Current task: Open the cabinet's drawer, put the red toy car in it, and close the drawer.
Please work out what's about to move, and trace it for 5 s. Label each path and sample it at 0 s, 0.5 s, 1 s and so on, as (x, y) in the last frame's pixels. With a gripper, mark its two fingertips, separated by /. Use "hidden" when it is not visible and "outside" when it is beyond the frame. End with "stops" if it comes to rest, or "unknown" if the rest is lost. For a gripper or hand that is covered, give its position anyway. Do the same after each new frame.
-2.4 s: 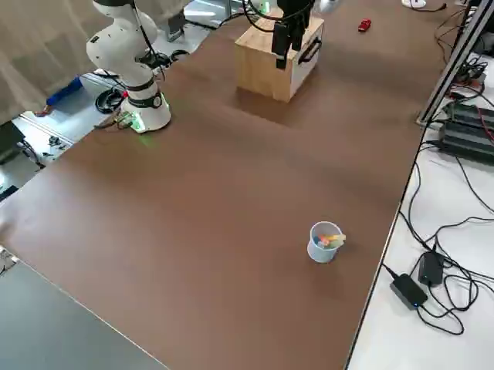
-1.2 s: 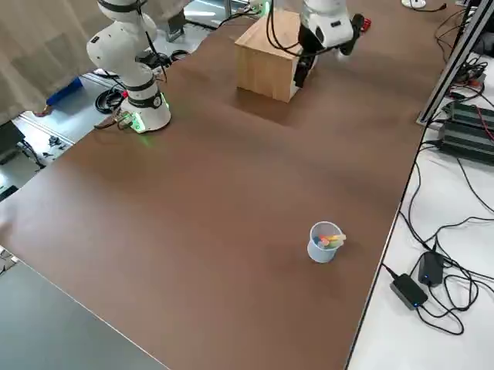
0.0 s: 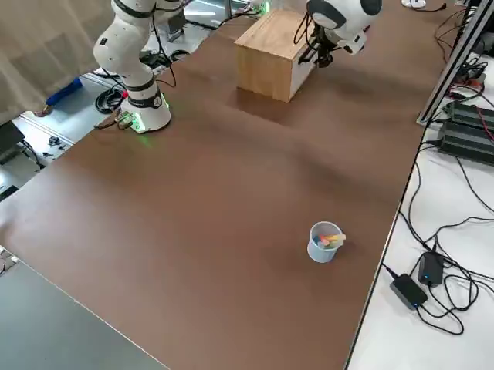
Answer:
robot's left gripper: outside outside (321, 8)/(322, 8) (327, 16)/(327, 16) stops
robot's right gripper: (316, 61)/(313, 37) (321, 59)/(317, 37) (325, 64)/(322, 43) (323, 67)/(322, 46) (317, 69)/(316, 47) (313, 68)/(312, 47) (312, 67)/(311, 48) (310, 63)/(310, 51) stops

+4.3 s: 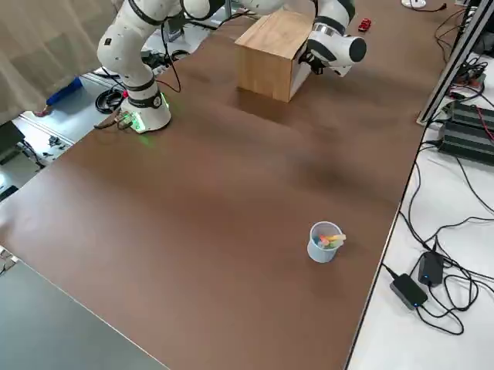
wooden drawer with black handle: (290, 49) (291, 49) (291, 49) (294, 50) (298, 51) (302, 53) (306, 54) (310, 56) (313, 57) stops
robot's left gripper: (325, 19)/(325, 19) (326, 19)/(326, 19) (326, 19)/(326, 19) (326, 19)/(326, 19) (326, 19)/(326, 19) (326, 19)/(326, 19) (326, 19)/(326, 19) (326, 19)/(326, 18) (326, 18)/(326, 18) (326, 18)/(326, 18) (332, 10)/(333, 10)
robot's right gripper: (309, 61)/(309, 53) (309, 60)/(309, 54) (311, 61)/(310, 54) (315, 61)/(314, 55) (320, 63)/(319, 57) (324, 63)/(323, 57) (328, 64)/(328, 58) (330, 66)/(330, 59) (339, 69)/(339, 62) (344, 70)/(344, 62) (346, 72)/(346, 55)

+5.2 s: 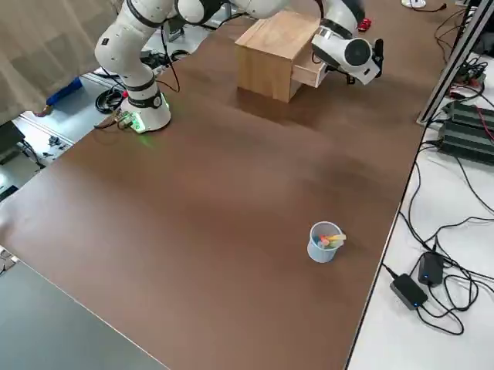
red toy car: (364, 25) hidden hidden hidden hidden hidden hidden (364, 25) (369, 18) (361, 13) (349, 10)
robot's left gripper: outside outside outside outside (380, 9)/(365, 4) (376, 17)/(361, 12) (374, 21)/(361, 17) (371, 22)/(363, 19) (374, 17)/(367, 15) (380, 4)/(371, 2) (368, 0)/outside
robot's right gripper: (350, 76)/(350, 53) (363, 91)/(363, 66) (361, 99)/(358, 75) (341, 111)/(341, 85) (328, 122)/(334, 98) (317, 101)/(327, 79) (320, 80)/(332, 59) (299, 67)/(315, 45) (289, 61)/(303, 40) stops

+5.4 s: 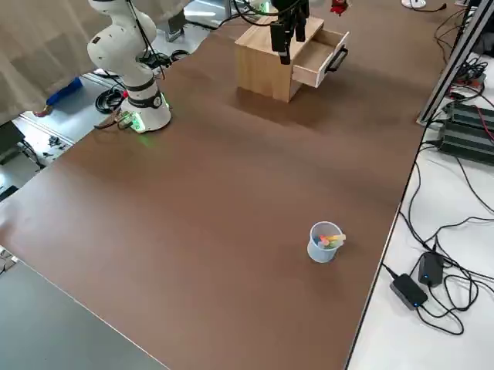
red toy car: (339, 7) (332, 27) (327, 40) (324, 45) (321, 50) (319, 53) stops
robot's left gripper: (344, 5)/(334, 3) (339, 25)/(329, 23) (334, 36)/(325, 34) (332, 43)/(322, 40) (326, 49)/(317, 45) (326, 49)/(316, 45) (330, 49)/(314, 43) (334, 39)/(316, 33) (344, 16)/(327, 8) (352, 1)/outside outside
robot's right gripper: (287, 62)/(301, 42) (287, 63)/(300, 43) (285, 64)/(298, 44) (284, 66)/(297, 46) (284, 66)/(297, 46) (284, 66)/(297, 46) (284, 66)/(297, 46) (286, 65)/(299, 45) (290, 63)/(304, 44) (297, 66)/(310, 46) (315, 71)/(324, 51)

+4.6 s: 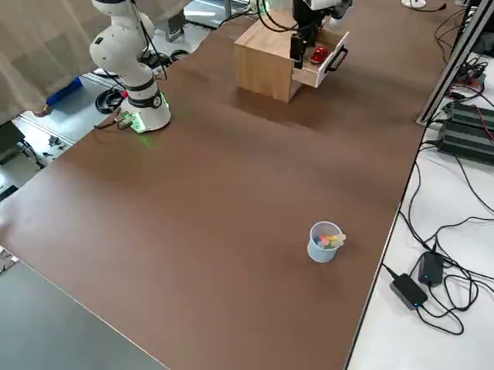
wooden drawer with black handle: (314, 57) (314, 57) (314, 57) (314, 57) (314, 57) (314, 57) (313, 56) (311, 55) (309, 54) (307, 53) (303, 52)
red toy car: (319, 55) (319, 55) (319, 55) (319, 55) (319, 55) (319, 55) (318, 55) (316, 53) (314, 52) (313, 52) (309, 51)
robot's right gripper: (300, 66)/(311, 47) (320, 72)/(328, 52) (332, 64)/(336, 55) (335, 66)/(337, 62) (334, 70)/(334, 70) (331, 67)/(332, 66) (328, 65)/(328, 65) (324, 61)/(324, 61) (322, 61)/(323, 60) (321, 60)/(321, 60) (317, 61)/(317, 60)

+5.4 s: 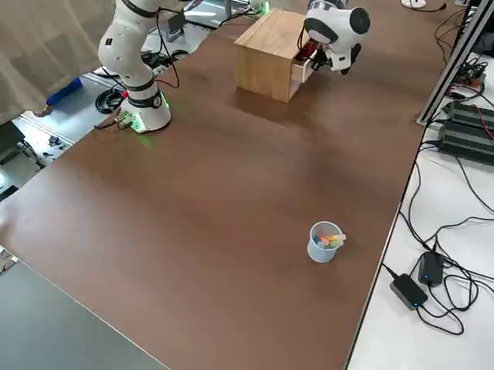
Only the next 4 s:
wooden drawer with black handle: (300, 52) (297, 51) (294, 50) stops
robot's right gripper: (314, 61)/(314, 60) (303, 60)/(303, 59) (300, 60)/(301, 60) (298, 61)/(299, 60) (299, 62)/(301, 58) (315, 64)/(320, 55) (330, 80)/(341, 60) (325, 105)/(340, 86) (316, 112)/(331, 95)

